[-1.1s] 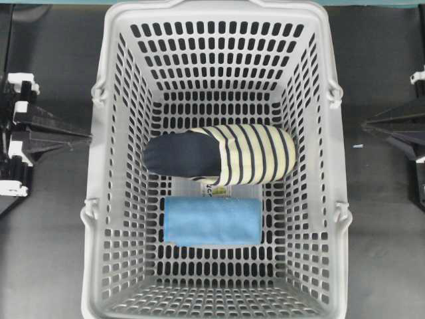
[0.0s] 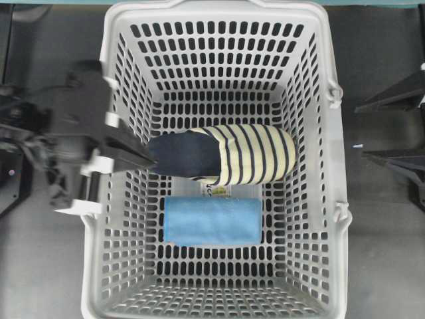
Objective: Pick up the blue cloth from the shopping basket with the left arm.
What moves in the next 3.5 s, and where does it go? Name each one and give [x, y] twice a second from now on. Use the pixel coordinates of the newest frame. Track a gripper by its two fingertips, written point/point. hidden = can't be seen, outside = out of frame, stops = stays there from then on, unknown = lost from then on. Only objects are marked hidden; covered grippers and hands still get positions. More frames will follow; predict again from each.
blue cloth: [212, 221] [212, 221] [212, 221] [213, 221] [215, 221] [218, 214] [219, 206] [224, 207]
robot's left gripper: [170, 158]/[169, 164] [220, 163]/[214, 222] [240, 196]/[236, 248] [229, 202]/[226, 248] [227, 219]/[226, 230] [249, 209]/[248, 223] [254, 194]/[253, 211] [264, 197]/[263, 213]
robot's right gripper: [377, 173]/[372, 116] [378, 171]/[373, 116] [378, 170]/[373, 116] [378, 170]/[373, 116] [377, 171]/[373, 117] [377, 171]/[372, 117] [383, 170]/[377, 115] [386, 169]/[380, 114]

